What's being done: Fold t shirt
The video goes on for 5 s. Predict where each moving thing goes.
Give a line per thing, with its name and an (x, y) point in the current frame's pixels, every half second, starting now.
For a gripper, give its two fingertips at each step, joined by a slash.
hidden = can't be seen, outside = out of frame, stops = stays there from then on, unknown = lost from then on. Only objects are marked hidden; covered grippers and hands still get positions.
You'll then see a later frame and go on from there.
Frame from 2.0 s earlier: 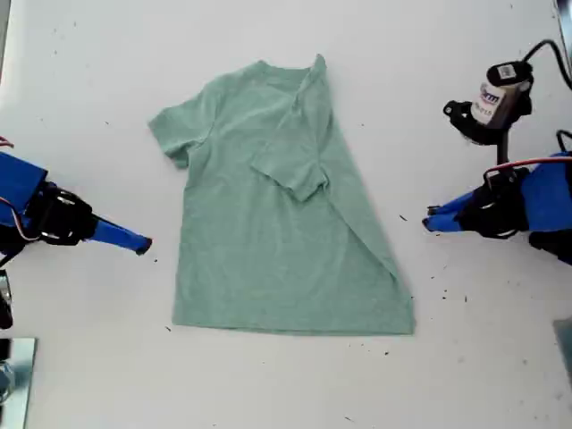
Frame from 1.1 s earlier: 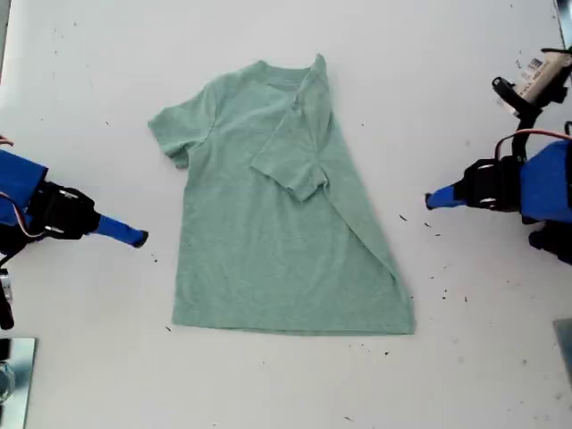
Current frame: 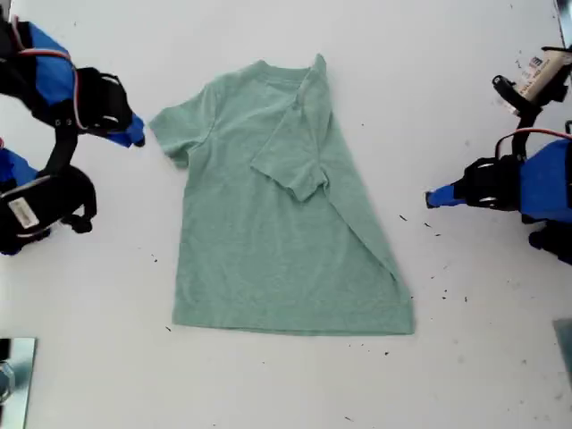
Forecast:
robot's left gripper: (154, 144)/(149, 144) (167, 133)/(132, 132) (163, 133)/(133, 134) (166, 123)/(166, 123) (237, 108)/(236, 108) (296, 149)/(275, 143) (215, 152)/(209, 152) (149, 219)/(149, 219) stops
robot's right gripper: (434, 203)/(433, 203) (434, 205)/(433, 204) (435, 209)/(433, 208) (434, 208)/(433, 208) (434, 208)/(433, 208) (434, 208)/(433, 208) (434, 208)/(433, 208) (435, 209)/(433, 209) (445, 219)/(440, 220) (417, 263)/(379, 285) (405, 268)/(385, 280)

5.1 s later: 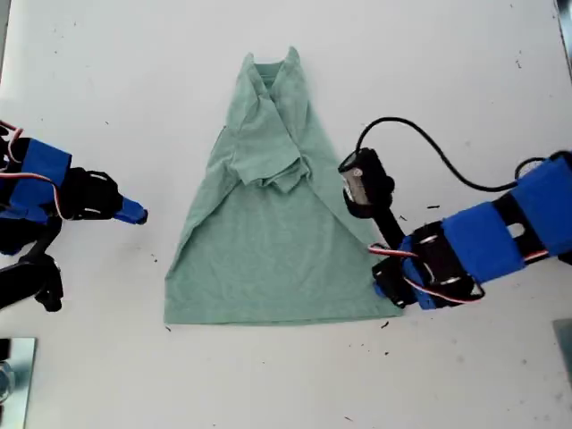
green t-shirt: (279, 220) (280, 220) (267, 217) (262, 215) (262, 214) (262, 214) (262, 214) (262, 214) (259, 214) (264, 210) (277, 202)
robot's left gripper: (149, 219)/(149, 219) (149, 219)/(149, 219) (150, 219)/(149, 219) (149, 219)/(149, 219) (149, 219)/(149, 219) (149, 219)/(149, 219) (149, 279)/(125, 271) (162, 293)/(140, 285) (178, 295)/(177, 295) (236, 303)/(235, 303) (291, 298)/(280, 291)
robot's right gripper: (397, 274)/(386, 280) (389, 278)/(388, 278) (337, 286)/(336, 287) (269, 280)/(244, 298) (373, 239)/(365, 244) (447, 214)/(444, 215) stops

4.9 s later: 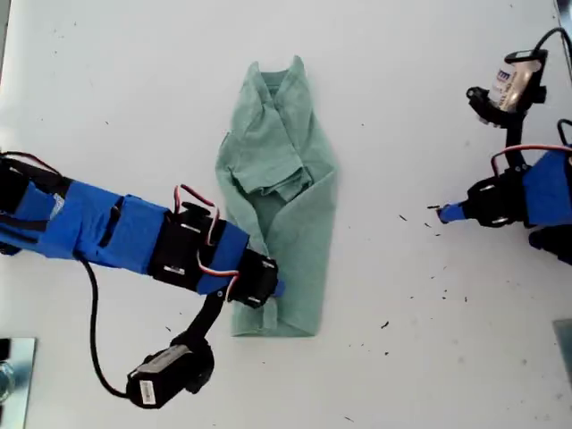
green t-shirt: (277, 202) (277, 202) (277, 202) (277, 202) (277, 202) (277, 203) (276, 203) (273, 223) (268, 222) (264, 188) (257, 162)
robot's left gripper: (286, 297)/(281, 294) (253, 266)/(238, 257) (133, 250)/(133, 250) (147, 275)/(141, 273) (212, 335)/(184, 320) (249, 309)/(222, 297) (251, 309)/(250, 308) (261, 327)/(260, 326) (254, 378)/(253, 377) (284, 226)/(283, 226) (255, 123)/(230, 125)
robot's right gripper: (446, 212)/(444, 213) (445, 212)/(443, 213) (446, 213)/(443, 213) (430, 225)/(423, 228) (330, 288)/(301, 309) (318, 296)/(290, 314) (308, 306)/(304, 309) (301, 319)/(298, 321) (294, 331)/(292, 334) (268, 187)/(266, 188) (298, 89)/(252, 93)

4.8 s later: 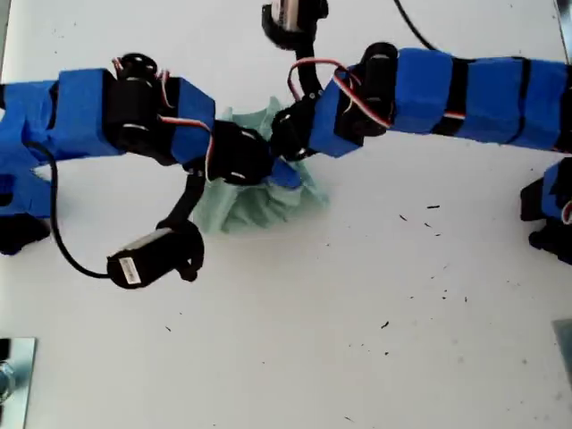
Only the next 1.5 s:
green t-shirt: (260, 173) (253, 146) (251, 140) (251, 140)
robot's left gripper: (284, 182)/(266, 179) (191, 84)/(172, 93) (161, 173)/(158, 174) (153, 231)/(148, 231)
robot's right gripper: (273, 146)/(259, 151) (392, 45)/(359, 36) (442, 142)/(428, 139) (436, 194)/(423, 190)

